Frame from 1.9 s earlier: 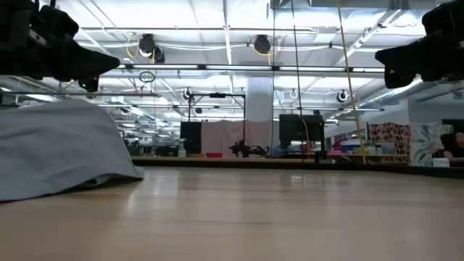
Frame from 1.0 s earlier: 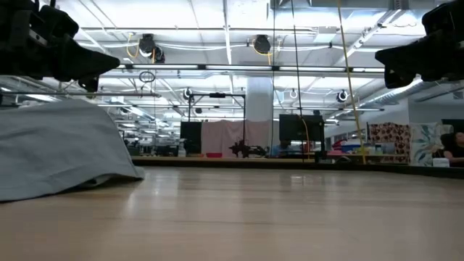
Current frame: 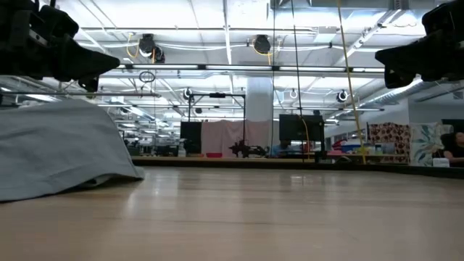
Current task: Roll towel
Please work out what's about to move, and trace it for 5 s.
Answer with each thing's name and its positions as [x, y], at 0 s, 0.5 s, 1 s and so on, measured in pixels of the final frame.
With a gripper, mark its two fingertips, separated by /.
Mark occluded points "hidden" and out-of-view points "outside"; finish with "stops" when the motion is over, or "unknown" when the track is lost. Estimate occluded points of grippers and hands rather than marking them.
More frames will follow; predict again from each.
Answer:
robot's left gripper: [117, 65]/[116, 64] [117, 65]/[116, 64] [117, 65]/[116, 64] [117, 65]/[116, 64] [117, 64]/[116, 63] [117, 64]/[116, 63] [118, 55]/[118, 54] [116, 12]/[115, 11] outside [102, 45]/[101, 43] [25, 140]/outside
robot's right gripper: [376, 56]/[376, 56] [376, 56]/[376, 56] [376, 56]/[376, 56] [374, 58]/[374, 58] [369, 24]/[369, 24] outside outside [295, 61]/[295, 61] [247, 121]/[247, 121] [200, 136]/[200, 136] [180, 128]/[181, 128]

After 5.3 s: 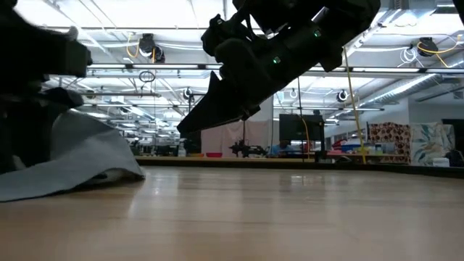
gray towel: [61, 155] [78, 157] [90, 152] [103, 148] [113, 144] [138, 123] [171, 129] [183, 135] [190, 138] [196, 140] [199, 142]
robot's left gripper: [40, 177]/[10, 185] [109, 121]/[109, 121] [166, 85]/[166, 85] [179, 84]/[179, 83] [181, 83]/[181, 83] [175, 69]/[175, 67] [167, 37]/[161, 23] [119, 119]/[118, 119] [137, 150]/[137, 150] [140, 156]/[140, 156] [151, 108]/[151, 108]
robot's right gripper: [180, 128]/[182, 129] [180, 117]/[177, 112] [156, 149]/[163, 121] [161, 133]/[167, 103] [178, 117]/[179, 110] [227, 13]/[227, 13] outside [291, 5]/[291, 5] [292, 6]/[292, 6] [293, 12]/[293, 12] [301, 41]/[301, 41]

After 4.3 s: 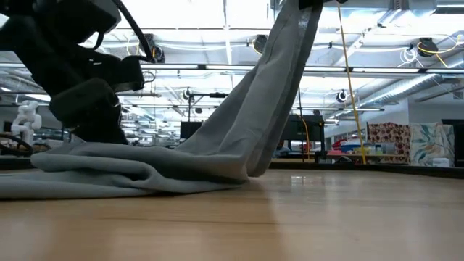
gray towel: [194, 140] [197, 141] [201, 143] [203, 144] [203, 144] [203, 144] [203, 144] [196, 140] [205, 115] [225, 78] [245, 40]
robot's left gripper: [131, 162]/[131, 163] [144, 145]/[144, 145] [137, 111]/[135, 110] [129, 141]/[127, 141] [133, 138]/[132, 138] [118, 150]/[116, 150] [123, 145]/[120, 145] [128, 152]/[127, 152] outside outside outside
robot's right gripper: [293, 8]/[293, 8] [297, 32]/[297, 32] [304, 38]/[304, 38] [305, 38]/[305, 38] [305, 38]/[305, 38] [306, 39]/[306, 39] [306, 39]/[306, 39] [306, 39]/[306, 39] outside outside outside

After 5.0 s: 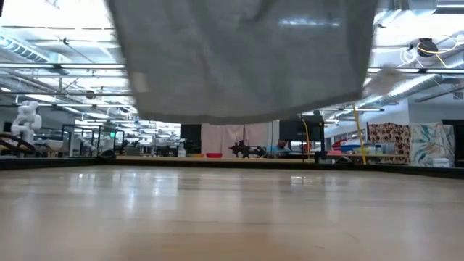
gray towel: [245, 40] [237, 79] [228, 119] [221, 151] [221, 155] [222, 157] [223, 154] [225, 151] [229, 149] [232, 156] [233, 162]
robot's left gripper: outside outside [153, 30]/[153, 30] [159, 66]/[159, 66] [157, 81]/[157, 81] [159, 85]/[159, 85] [155, 61]/[155, 61] [106, 63]/[106, 63] [87, 69]/[87, 68] [78, 79]/[78, 78] [72, 91]/[72, 91]
robot's right gripper: outside outside [317, 54]/[317, 54] [304, 108]/[304, 108] [304, 116]/[304, 116] [302, 120]/[302, 120] [317, 114]/[317, 114] [350, 111]/[350, 111] [360, 107]/[360, 107] [371, 130]/[371, 130] [393, 128]/[390, 131]

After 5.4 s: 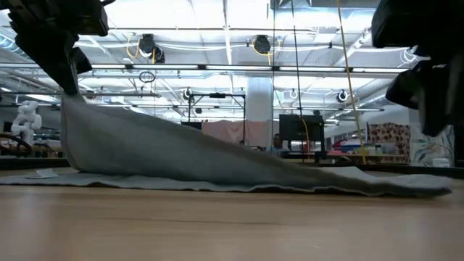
gray towel: [190, 160] [192, 161] [192, 161] [195, 161] [204, 160] [229, 158] [228, 149] [226, 138] [216, 138] [210, 147] [211, 148]
robot's left gripper: [72, 92]/[72, 92] [71, 92]/[71, 92] [72, 93]/[71, 93] [72, 92]/[72, 92] [78, 90]/[77, 90] [97, 77]/[97, 76] [137, 65]/[137, 65] [145, 45]/[145, 45] [139, 42]/[139, 42] [129, 57]/[129, 57] [120, 57]/[120, 57]
robot's right gripper: [462, 120]/[435, 134] [402, 92]/[398, 94] outside/[445, 171] [460, 204]/[442, 196] [463, 176]/[463, 176] [431, 136]/[431, 136] [358, 109]/[358, 109] [339, 80]/[339, 80] [331, 76]/[331, 76] [330, 96]/[330, 96] [345, 94]/[345, 94]

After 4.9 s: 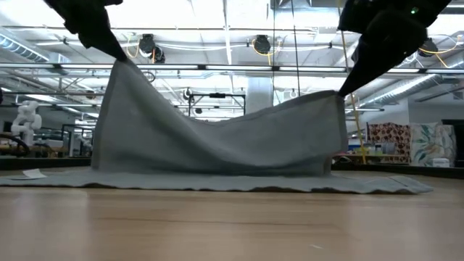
gray towel: [210, 147] [213, 149] [215, 149] [218, 147] [217, 146] [197, 150] [183, 153] [199, 169] [210, 180] stops
robot's left gripper: [124, 58]/[124, 58] [112, 62]/[111, 62] [107, 62]/[107, 62] [98, 59]/[98, 59] [87, 67]/[87, 67] [86, 68]/[86, 68] [86, 68]/[86, 68] [78, 65]/[75, 62] [81, 70]/[71, 56] [116, 73]/[112, 65] [182, 100]/[183, 97]
robot's right gripper: [341, 94]/[341, 94] [355, 102]/[355, 102] [366, 115]/[366, 115] [376, 112]/[376, 112] [396, 127]/[396, 127] [433, 117]/[422, 123] [401, 100]/[385, 109] [334, 97]/[324, 100] [332, 110]/[323, 113] [297, 95]/[293, 96] [260, 110]/[260, 110]

